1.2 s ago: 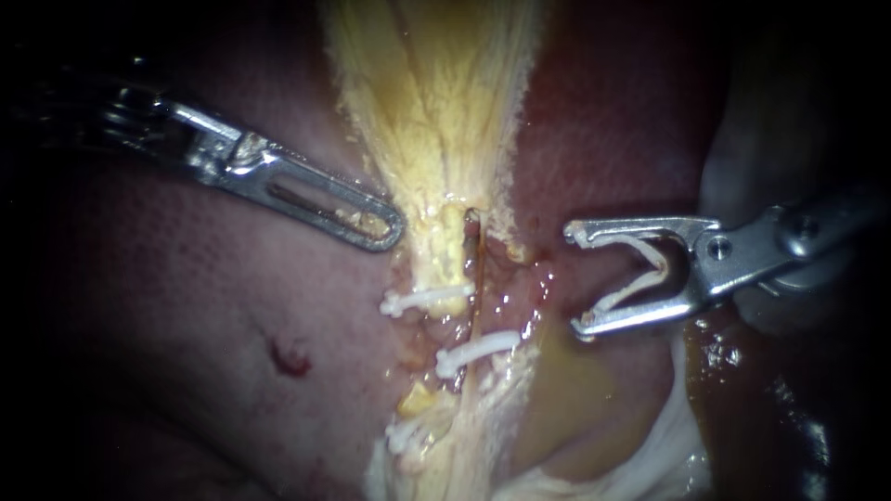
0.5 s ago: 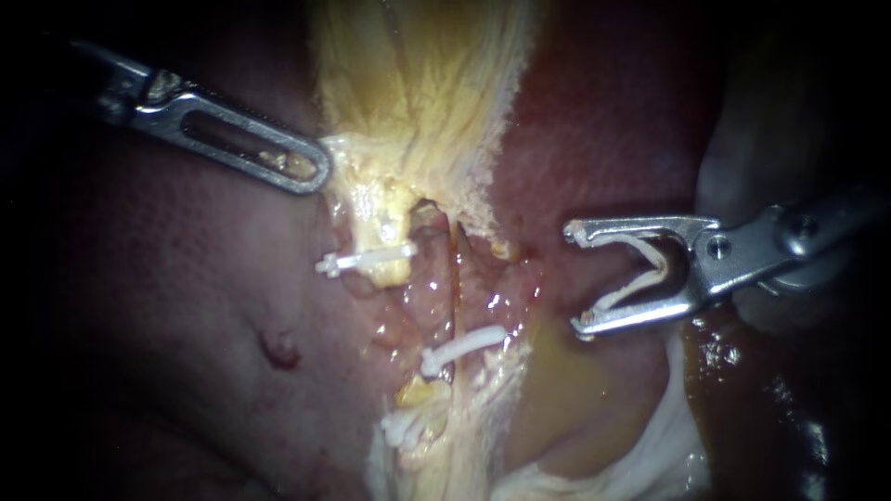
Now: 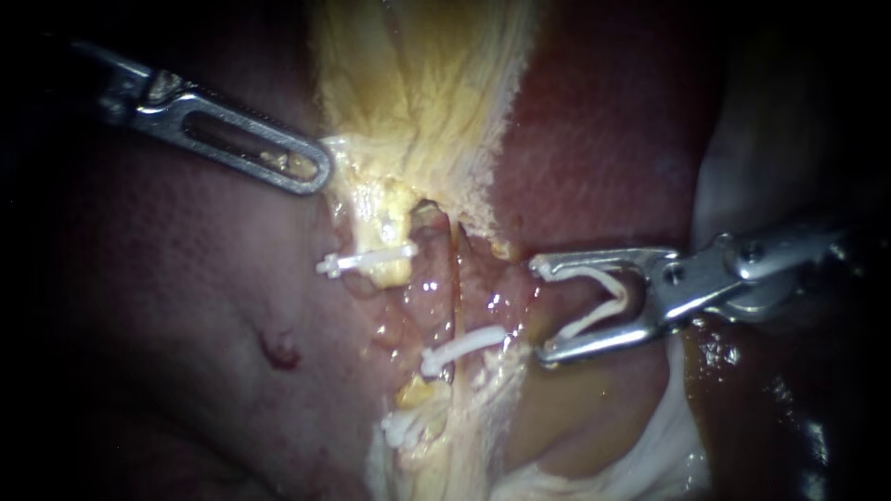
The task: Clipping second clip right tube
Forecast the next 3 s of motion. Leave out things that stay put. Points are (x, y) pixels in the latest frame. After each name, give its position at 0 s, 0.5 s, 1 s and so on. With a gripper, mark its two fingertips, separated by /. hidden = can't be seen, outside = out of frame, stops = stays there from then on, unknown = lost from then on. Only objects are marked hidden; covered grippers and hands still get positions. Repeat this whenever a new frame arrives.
white polymer clip: (586, 299) (560, 300) (510, 307) (485, 332) (468, 360) (470, 369) (471, 374)
right gripper: (533, 266)/(537, 358) (514, 271)/(512, 348) (473, 278)/(460, 353) (444, 304)/(439, 379) (419, 335)/(427, 409) (416, 346)/(430, 418) (415, 352)/(432, 423)

